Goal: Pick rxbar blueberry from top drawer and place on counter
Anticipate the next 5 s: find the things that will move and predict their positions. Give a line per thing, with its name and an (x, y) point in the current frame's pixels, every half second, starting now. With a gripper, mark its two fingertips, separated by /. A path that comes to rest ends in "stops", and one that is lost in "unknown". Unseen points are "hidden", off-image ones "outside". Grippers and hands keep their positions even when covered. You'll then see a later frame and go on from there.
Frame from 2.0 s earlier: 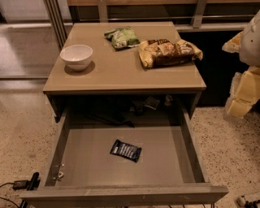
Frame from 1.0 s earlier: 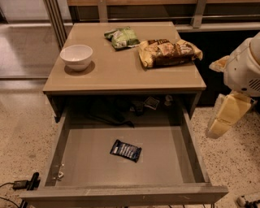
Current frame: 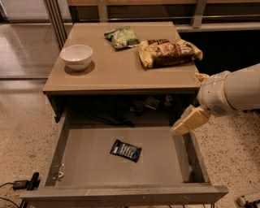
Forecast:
robot gripper with yellow fingers: (173, 132)/(195, 76) (169, 136)/(190, 80) (158, 147)/(175, 93) (146, 157)/(164, 105) (137, 165)/(155, 116) (126, 171)/(145, 122) (123, 171)/(144, 123) (118, 173)/(141, 126) (116, 172)/(140, 127) (116, 170)/(138, 127) (118, 169)/(137, 128)

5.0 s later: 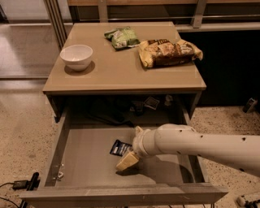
dark blue RXBAR snack bar: (126, 151) (126, 151) (126, 151) (126, 150) (126, 150) (125, 150) (123, 148) (122, 140) (125, 128) (125, 103) (113, 71)
robot gripper with yellow fingers: (118, 169)/(137, 128) (120, 166)/(137, 131) (121, 158)/(131, 138) (121, 155)/(129, 140) (121, 155)/(129, 140) (121, 154)/(128, 140) (118, 153)/(125, 139) (118, 145)/(124, 130) (121, 134)/(126, 118) (119, 109)/(124, 93) (108, 76)/(113, 62)

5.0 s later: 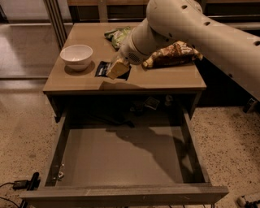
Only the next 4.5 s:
dark blue RXBAR snack bar: (113, 71) (114, 70) (117, 67) (123, 63) (128, 64) (130, 68) (130, 73) stops
robot gripper with yellow fingers: (108, 76)/(113, 62) (109, 76)/(114, 62) (112, 72)/(117, 58) (120, 68)/(124, 55) (124, 69)/(128, 57) (127, 73)/(130, 60) (127, 77)/(130, 64) (127, 77)/(130, 64) (127, 76)/(130, 62) (127, 75)/(130, 61)

